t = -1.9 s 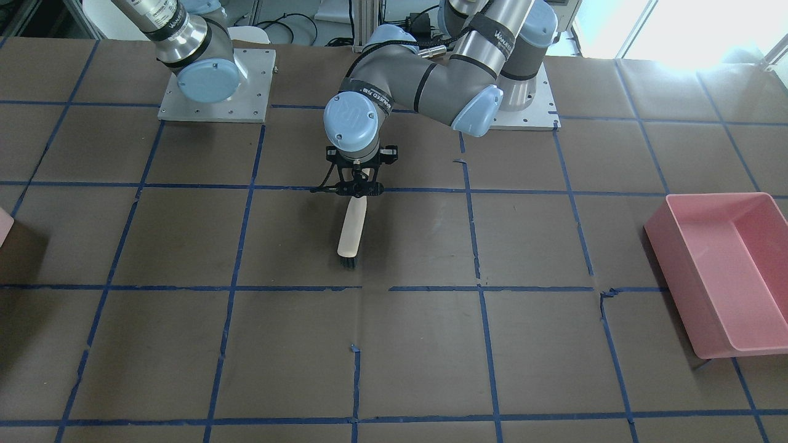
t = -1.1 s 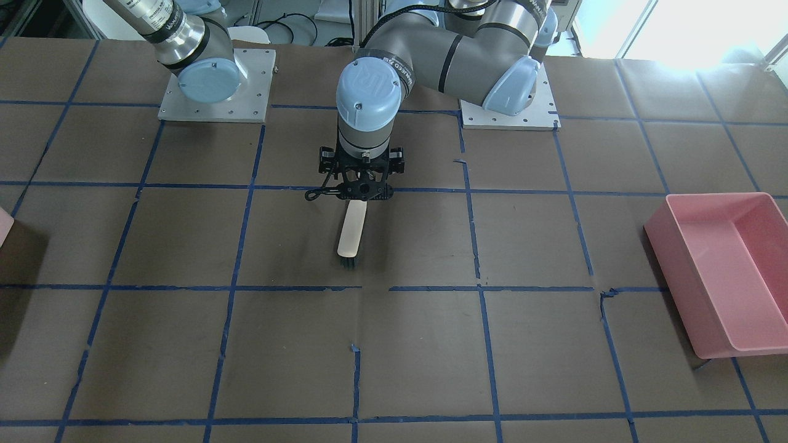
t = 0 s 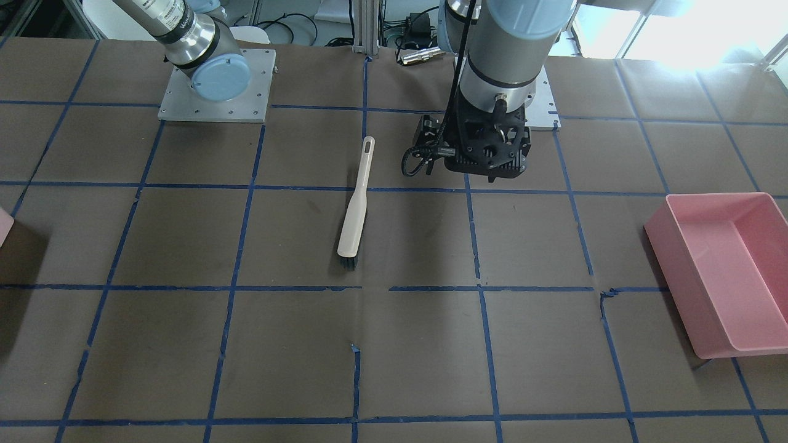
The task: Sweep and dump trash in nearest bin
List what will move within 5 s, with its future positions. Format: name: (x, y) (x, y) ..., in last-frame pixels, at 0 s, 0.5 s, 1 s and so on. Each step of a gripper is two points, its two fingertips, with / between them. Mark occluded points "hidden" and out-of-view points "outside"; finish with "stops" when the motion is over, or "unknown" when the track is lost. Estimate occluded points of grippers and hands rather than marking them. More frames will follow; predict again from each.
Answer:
white plastic dustpan: hidden hidden hidden hidden hidden (2, 309) (41, 321) (116, 343) (190, 359) (262, 363) (333, 367)
robot's left gripper: (485, 178)/(429, 172) (495, 159)/(438, 150) (507, 154)/(449, 145) (521, 147)/(463, 140) stops
robot's right gripper: outside outside outside outside outside outside outside (55, 257)/(29, 266) (180, 259)/(158, 265) (279, 270)/(260, 275) (329, 280)/(312, 284)

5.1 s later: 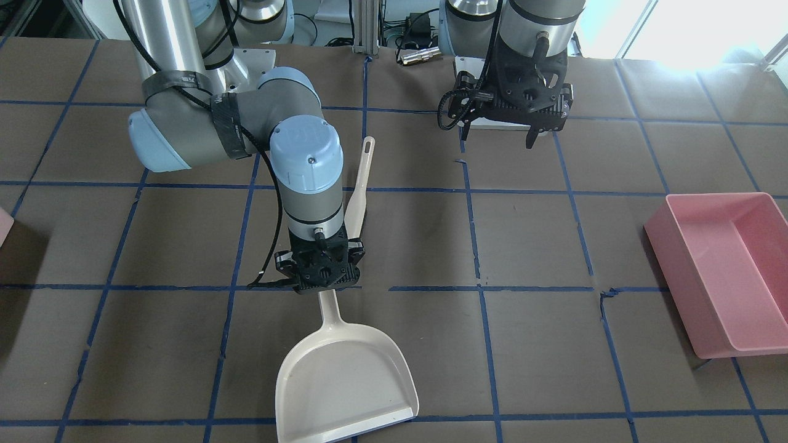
robot's right gripper: (333, 281)/(316, 284) (349, 285)/(331, 287) (354, 282)/(337, 284) (357, 281)/(336, 283) (351, 289)/(304, 292) (286, 277)/(227, 282) (235, 193)/(168, 195) (230, 157)/(164, 159) (213, 164)/(145, 164) (201, 165)/(133, 163) (201, 164)/(133, 163)

